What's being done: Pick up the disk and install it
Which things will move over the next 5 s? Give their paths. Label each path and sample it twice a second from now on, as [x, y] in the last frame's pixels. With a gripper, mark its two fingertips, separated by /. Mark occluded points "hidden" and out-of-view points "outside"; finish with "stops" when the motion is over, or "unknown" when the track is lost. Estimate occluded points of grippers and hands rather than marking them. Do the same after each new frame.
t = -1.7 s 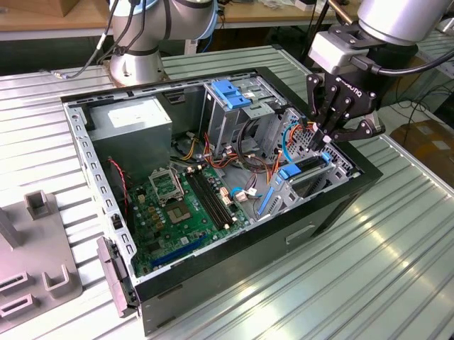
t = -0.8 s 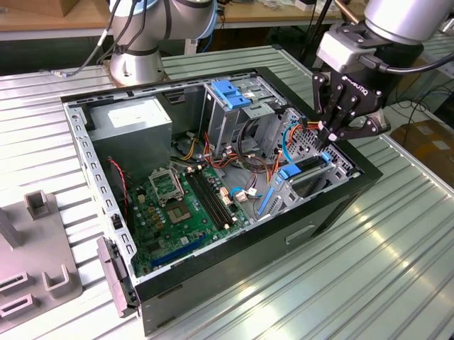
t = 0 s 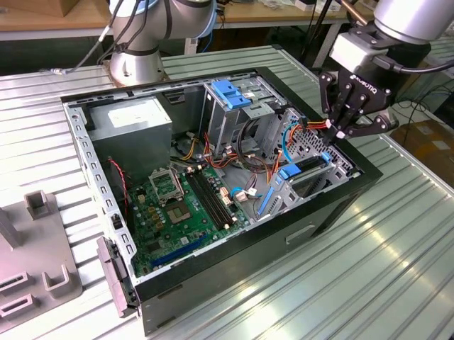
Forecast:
gripper: [331, 141]/[331, 141] [334, 140]/[335, 140] [339, 139]/[339, 139] [340, 136]/[340, 136] [341, 134]/[341, 134] [343, 132]/[343, 132] [343, 130]/[343, 130] [343, 130]/[343, 130] [343, 129]/[343, 130] [343, 128]/[343, 128] [342, 126]/[342, 126]

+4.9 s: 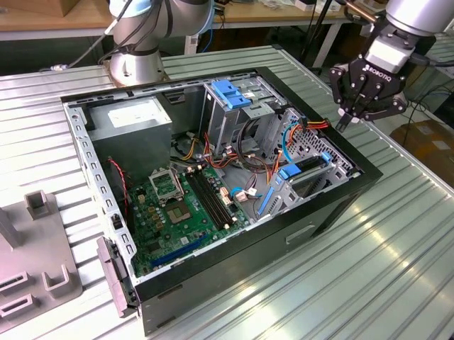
gripper: [343, 126]/[343, 126] [341, 124]/[341, 124] [340, 121]/[340, 121] [337, 119]/[337, 119] [335, 117]/[335, 117] [334, 117]/[334, 117] [333, 118]/[333, 118] [332, 119]/[332, 119] [330, 119]/[334, 120] [328, 118]/[336, 121] [326, 118]/[337, 121]

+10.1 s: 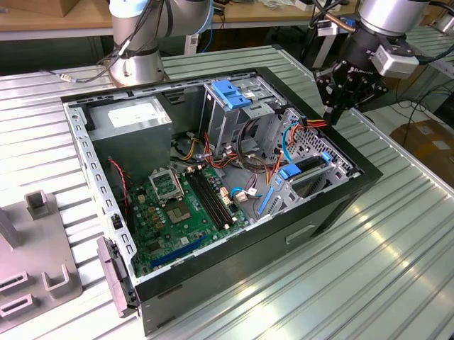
gripper: [329, 119]/[332, 119] [328, 119]/[332, 120] [328, 120]/[332, 120] [327, 121]/[331, 122] [323, 124]/[327, 124] [322, 124]/[326, 125] [326, 125]/[329, 126] stops

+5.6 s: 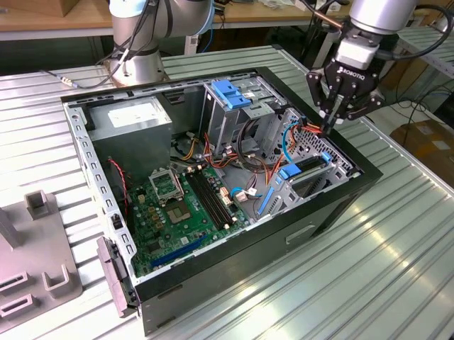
multicolored SATA power cable: [308, 129] [307, 129] [306, 130] [304, 131] [303, 132] [302, 133] [302, 134] [302, 136] [301, 138] [301, 141] [301, 142]
gripper: [325, 127]/[328, 129] [325, 128]/[328, 130] [321, 130]/[325, 132] [318, 131]/[322, 133] [318, 132]/[321, 134] [317, 134]/[320, 135] [316, 135]/[319, 137] [316, 139]/[319, 141] [315, 140]/[318, 143] [317, 145]/[320, 147] [316, 146]/[319, 149]

